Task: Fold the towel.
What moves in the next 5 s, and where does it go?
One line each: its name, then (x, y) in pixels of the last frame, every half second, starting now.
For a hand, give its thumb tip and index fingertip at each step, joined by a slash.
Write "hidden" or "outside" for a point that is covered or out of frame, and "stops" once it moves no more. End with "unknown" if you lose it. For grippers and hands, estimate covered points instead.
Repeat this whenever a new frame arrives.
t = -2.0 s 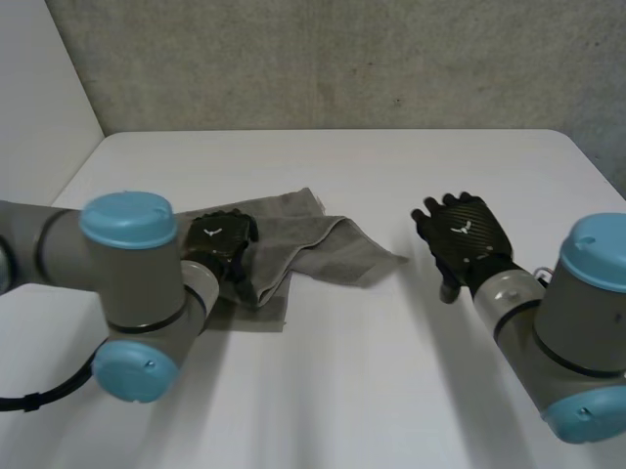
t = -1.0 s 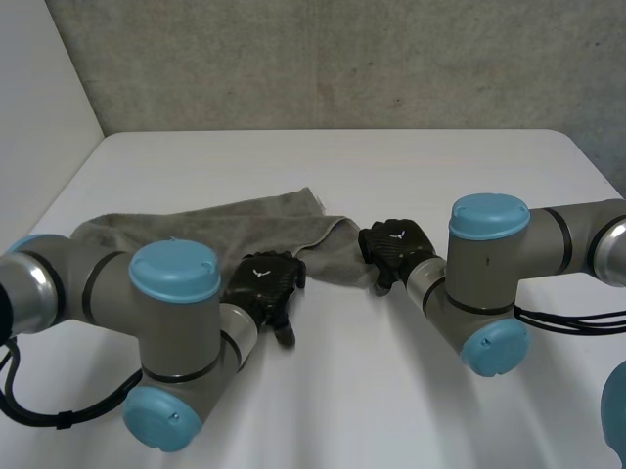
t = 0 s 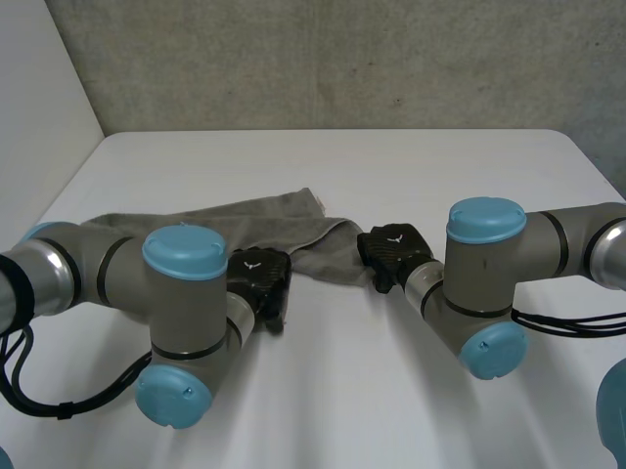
gray towel: (236, 254) (238, 253) (269, 258) (291, 284) (293, 286) (295, 284) (297, 287) (298, 288) (303, 288) (309, 288) (311, 290)
left robot hand: (276, 328)/(282, 301) (264, 315)/(269, 295) (224, 266)/(229, 253) (235, 301)/(245, 256) (255, 298)/(258, 231) (264, 320)/(260, 261) (255, 306)/(249, 245) (271, 310)/(268, 247) (277, 326)/(269, 267) (282, 339)/(276, 277) (286, 347)/(287, 291)
right robot hand: (381, 289)/(369, 268) (386, 286)/(373, 264) (449, 268)/(428, 239) (517, 328)/(457, 254) (471, 301)/(434, 213) (464, 313)/(439, 278) (473, 321)/(449, 287) (473, 321)/(451, 290) (492, 308)/(469, 281) (506, 301)/(486, 274) (505, 303)/(484, 276)

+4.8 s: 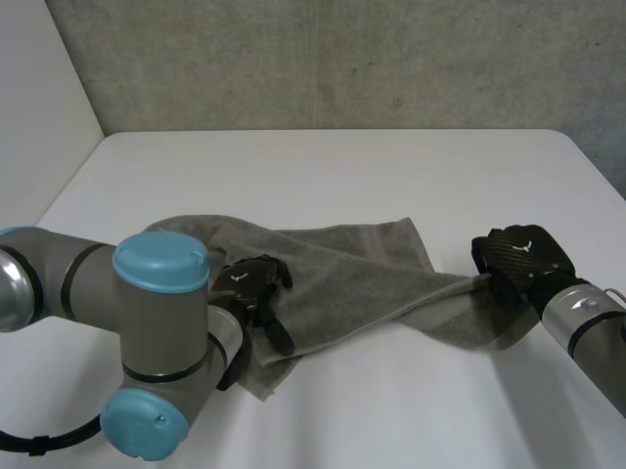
gray towel: (311, 290) (312, 291) (324, 272) (285, 109) (307, 188) (304, 230) (296, 241) (296, 244) (296, 243) (296, 242) (311, 228)
left robot hand: (289, 352)/(289, 286) (282, 340)/(285, 298) (262, 282)/(268, 256) outside (203, 229)/(214, 206) (214, 293)/(228, 250) (217, 332)/(228, 273) (204, 307)/(202, 248) (207, 310)/(206, 267) (202, 302)/(197, 276) (169, 229)/(160, 213)
right robot hand: (505, 303)/(484, 276) (505, 303)/(484, 276) (513, 258)/(491, 226) outside (411, 188)/(380, 149) (442, 243)/(407, 202) (470, 286)/(432, 243) (479, 288)/(442, 247) (478, 292)/(442, 251) (479, 293)/(444, 251) (482, 248)/(451, 206)

